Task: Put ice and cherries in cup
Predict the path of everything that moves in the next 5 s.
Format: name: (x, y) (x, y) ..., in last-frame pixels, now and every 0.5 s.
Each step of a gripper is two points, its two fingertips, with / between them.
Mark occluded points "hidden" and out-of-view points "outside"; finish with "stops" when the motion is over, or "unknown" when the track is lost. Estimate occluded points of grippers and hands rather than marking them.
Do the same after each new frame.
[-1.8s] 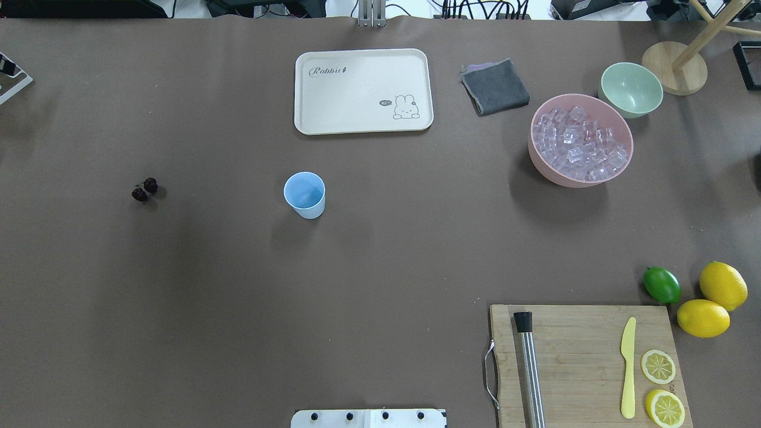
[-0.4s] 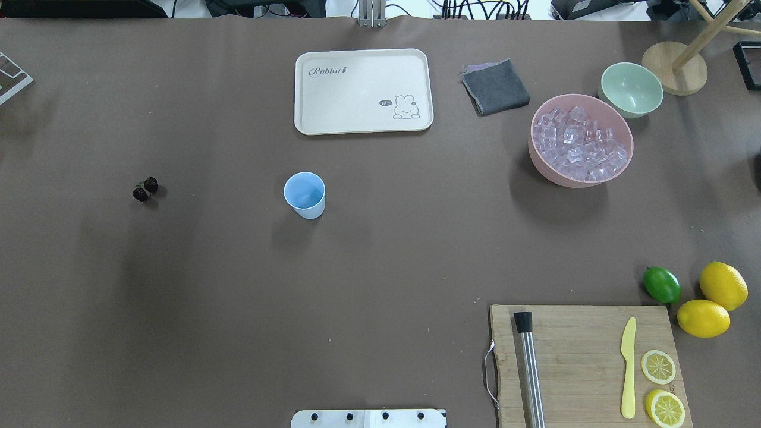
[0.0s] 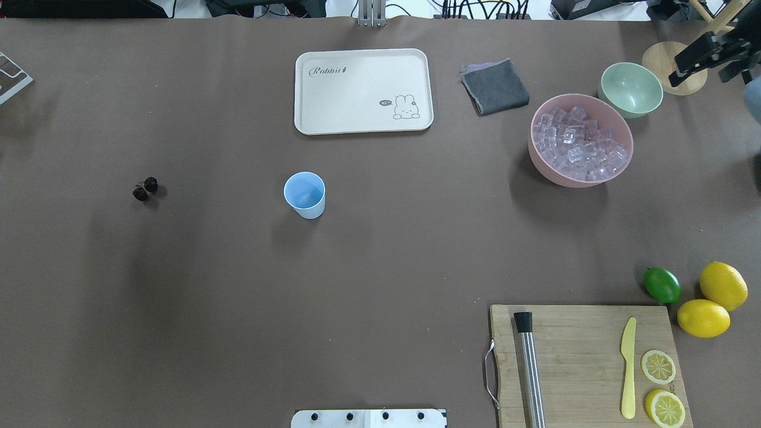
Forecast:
robot's right gripper: (669, 84)/(716, 80) (600, 120)/(639, 110) (573, 141)/(609, 131) (565, 150)/(601, 139) (566, 155)/(598, 145) (569, 156)/(592, 149) (574, 155)/(585, 151) (576, 154)/(582, 152) (567, 151)/(587, 145) (556, 145)/(592, 133) (555, 145)/(588, 133)

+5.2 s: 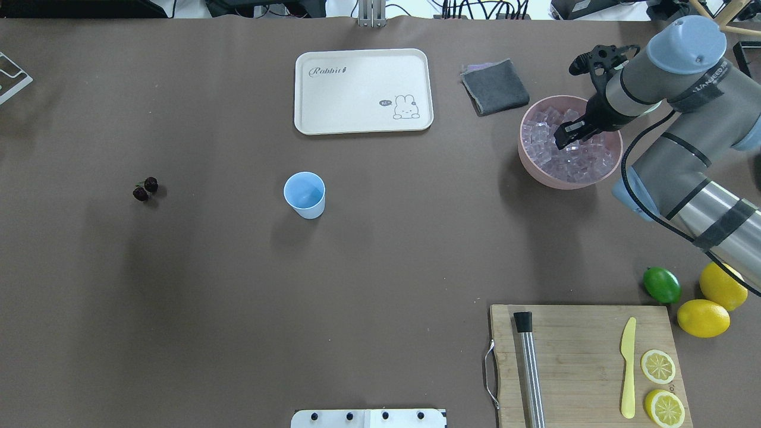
clear ice cube: (561, 144) (562, 143) (548, 129) (524, 106) (420, 130) (342, 158) hidden hidden (304, 199) stops
robot's right gripper: (557, 145)/(584, 135) (563, 143)/(574, 139) (565, 130)/(575, 126) (513, 101)/(526, 99) (406, 125)/(420, 123) (333, 153)/(347, 151) (291, 172)/(305, 170) (289, 177)/(305, 175) (292, 157)/(333, 152) (409, 106)/(453, 100) (538, 101)/(574, 85)

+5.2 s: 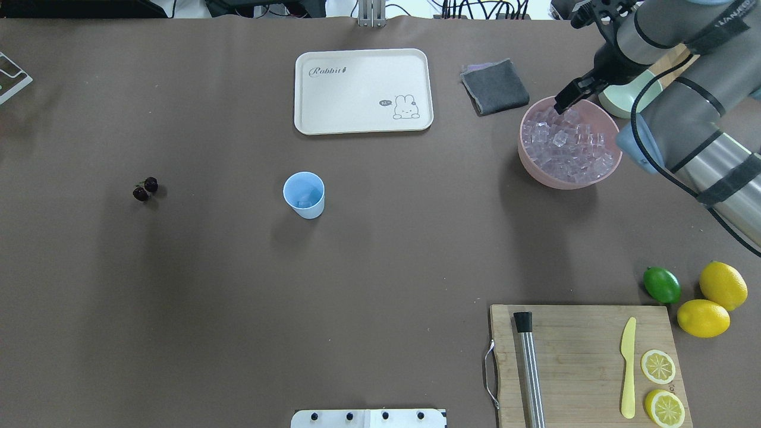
clear ice cube: (547, 147) (547, 147) (545, 148) (543, 147) (549, 137) (550, 129) (521, 118) hidden hidden hidden hidden
robot's left gripper: outside outside outside outside outside outside outside outside outside/(1, 95) outside/(5, 93) outside/(8, 88)
robot's right gripper: (557, 110)/(591, 92) (556, 136)/(586, 117) (542, 150)/(570, 130) (542, 147)/(559, 135) (549, 139)/(557, 134) (548, 127)/(556, 122) (474, 119)/(483, 116) (360, 152)/(370, 151) (290, 186)/(301, 185) (283, 173)/(295, 172) (302, 170)/(313, 168)

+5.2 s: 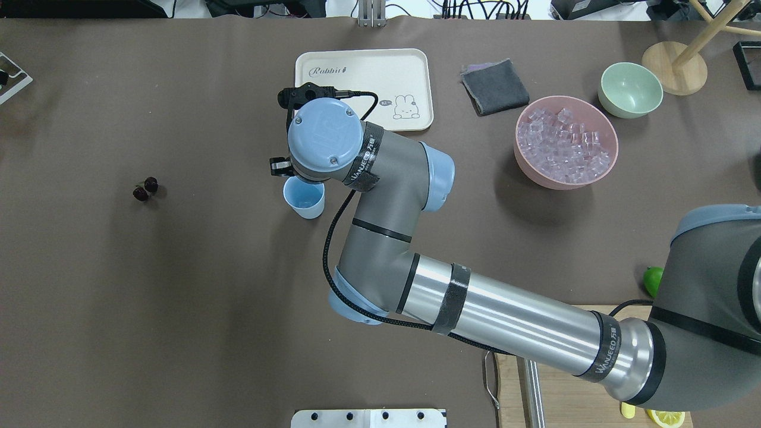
robot's right gripper: (305, 170)/(316, 169) (287, 179)/(326, 176) (328, 160)/(375, 156) (461, 143)/(504, 134) (496, 107)/(538, 93) (538, 104)/(578, 86) (557, 116)/(596, 97) (530, 130)/(563, 111) (526, 135)/(555, 115) (530, 135)/(555, 117) (534, 131)/(549, 120)

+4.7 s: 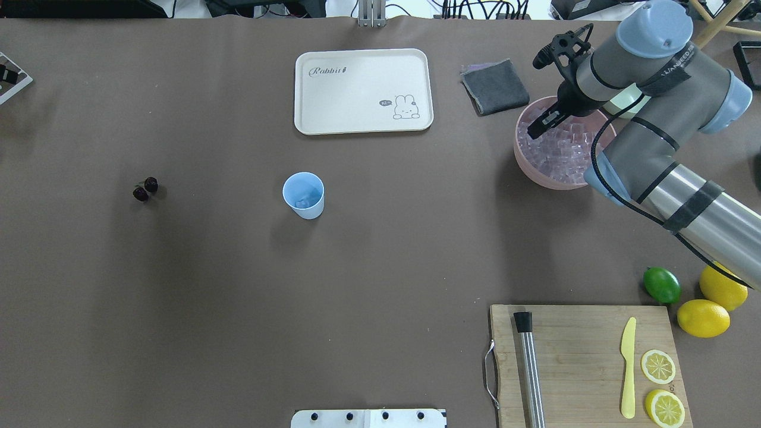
clear ice cube: (533, 133) (540, 122) (547, 112) hidden hidden hidden hidden hidden hidden (301, 201) (301, 201)
robot's left gripper: outside/(18, 85) outside/(18, 86) outside/(20, 86) outside/(38, 90) (22, 78)/(59, 96) (35, 82)/(71, 101) (43, 92)/(79, 111) (49, 98)/(84, 114) (49, 106)/(83, 122) (78, 149)/(112, 161) (104, 185)/(138, 197)
robot's right gripper: (532, 134)/(552, 119) (538, 127)/(547, 121) (547, 111)/(556, 105) (537, 98)/(547, 92) (430, 117)/(443, 113) (327, 152)/(341, 148) (301, 184)/(315, 180) (300, 194)/(314, 190) (290, 197)/(316, 189) (291, 168)/(337, 156) (457, 109)/(500, 98)

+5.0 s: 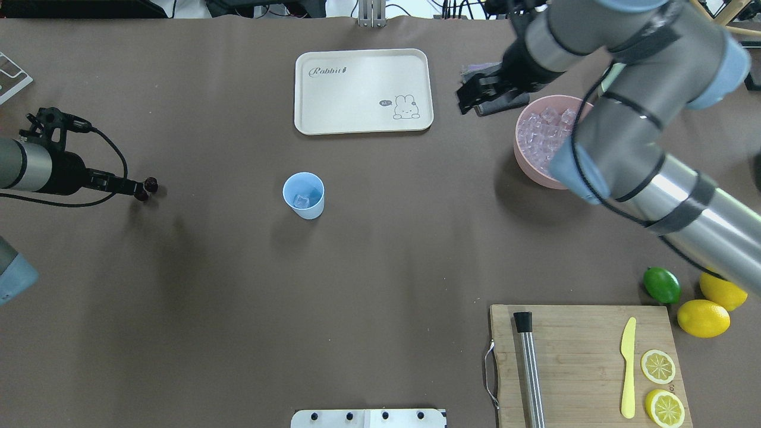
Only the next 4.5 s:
pair of dark cherries: (145, 189) (145, 189) (149, 190) (152, 190) (155, 190) (181, 167) (229, 162) (285, 166) (300, 177) (307, 185)
robot's left gripper: (104, 186)/(138, 197) (121, 203)/(155, 214) (132, 200)/(162, 209) (139, 201)/(159, 207) (146, 203)/(155, 206) (165, 184)/(173, 186) (241, 154)/(249, 154) (288, 182)/(297, 181) (289, 195)/(298, 195) (289, 207)/(306, 206)
robot's right gripper: (464, 108)/(506, 96) (613, 114)/(649, 101) (673, 156)/(713, 141) (702, 163)/(742, 147) (708, 163)/(747, 146) (711, 158)/(750, 140) (716, 157)/(755, 140) (723, 157)/(760, 141) (732, 157)/outside (735, 154)/outside

